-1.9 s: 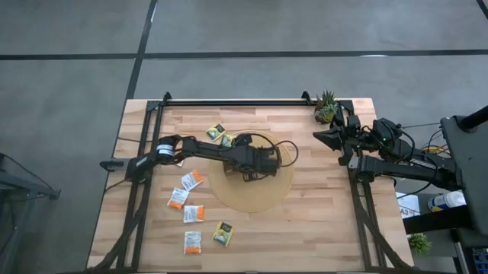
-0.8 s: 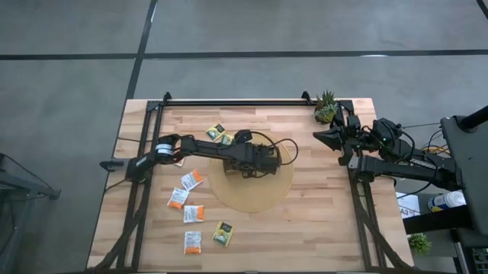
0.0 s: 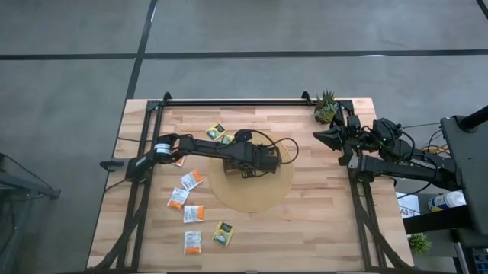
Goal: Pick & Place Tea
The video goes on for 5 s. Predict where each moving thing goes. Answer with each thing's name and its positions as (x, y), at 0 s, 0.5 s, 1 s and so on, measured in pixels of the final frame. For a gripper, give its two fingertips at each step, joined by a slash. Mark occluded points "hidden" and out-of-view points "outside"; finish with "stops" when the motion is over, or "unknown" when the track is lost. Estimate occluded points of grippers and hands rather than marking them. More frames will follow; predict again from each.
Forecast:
robot's left gripper: (245, 147)/(246, 151) (244, 145)/(245, 151) (252, 141)/(253, 148) (263, 153)/(263, 153) (255, 164)/(255, 165) (256, 163)/(256, 163) (256, 163)/(256, 163) (256, 162)/(256, 162) (255, 163)/(255, 163) (255, 165)/(255, 165) (251, 165)/(251, 165)

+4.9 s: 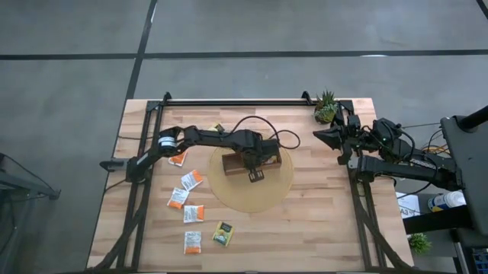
robot's left gripper: (253, 165)/(253, 165) (254, 164)/(254, 164) (252, 162)/(252, 162) (252, 167)/(252, 167) (241, 199)/(241, 201) (226, 228)/(226, 239) (225, 232)/(225, 243) (220, 228)/(221, 238) (224, 223)/(226, 233) (222, 221)/(225, 230) (220, 222)/(222, 229)

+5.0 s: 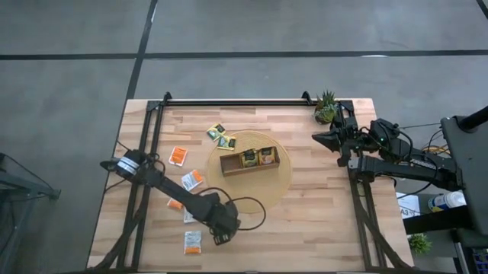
robot's left gripper: (220, 222)/(222, 229) (223, 227)/(223, 227) (226, 226)/(226, 226) (230, 219)/(230, 219) (236, 224)/(236, 224) (237, 227)/(243, 233) (235, 231)/(242, 236) (232, 232)/(238, 237) (230, 233)/(236, 238) (231, 234)/(232, 234) (241, 208)/(242, 208)

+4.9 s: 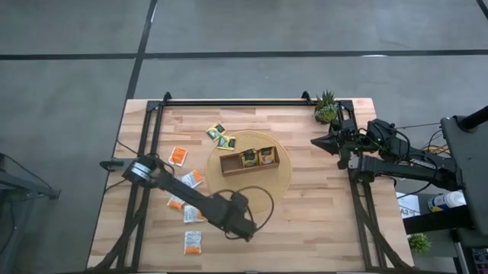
robot's left gripper: (238, 217)/(238, 217) (250, 180)/(250, 180) (251, 149)/(251, 149) (254, 150)/(254, 150) (250, 151)/(250, 151) (257, 153)/(257, 153) (274, 156)/(274, 156) (279, 153)/(279, 153) (279, 152)/(279, 152) (270, 149)/(270, 149) (270, 146)/(270, 146)
robot's right gripper: (311, 142)/(311, 142) (311, 142)/(311, 142) (311, 142)/(311, 142) (311, 141)/(311, 141) (311, 140)/(311, 140) (310, 140)/(310, 140) (311, 143)/(311, 142) (311, 149)/(308, 147) (302, 149)/(301, 147) (290, 147)/(290, 143) (281, 146)/(282, 142)

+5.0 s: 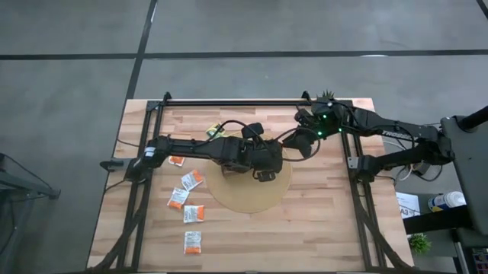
yellow-green tea bag: hidden hidden hidden hidden hidden (268, 158) (259, 166) (252, 164) (248, 164) stops
robot's left gripper: (270, 146)/(270, 146) (269, 145)/(269, 145) (271, 146)/(271, 146) (272, 150)/(272, 151) (259, 149)/(264, 161) (242, 135)/(249, 147) (228, 135)/(236, 146) (230, 144)/(236, 155) (239, 150)/(245, 161) (245, 154)/(249, 165) (246, 156)/(249, 162)
robot's right gripper: (281, 146)/(282, 142) (277, 147)/(278, 143) (277, 147)/(278, 144) (277, 148)/(277, 148) (277, 148)/(277, 148) (277, 155)/(277, 155) (266, 163)/(266, 163) (256, 162)/(256, 162) (253, 161)/(253, 160) stops

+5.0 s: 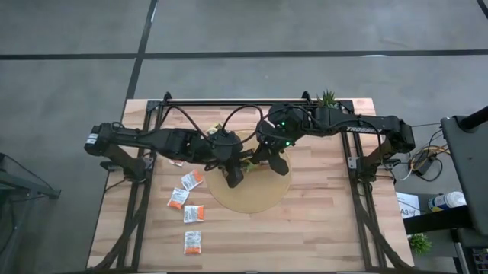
robot's left gripper: (246, 156)/(249, 162) (249, 162)/(249, 162) (248, 163)/(248, 163) (252, 159)/(252, 159) (251, 162)/(251, 162) (232, 164)/(236, 171) (219, 161)/(222, 170) (216, 157)/(220, 166) stops

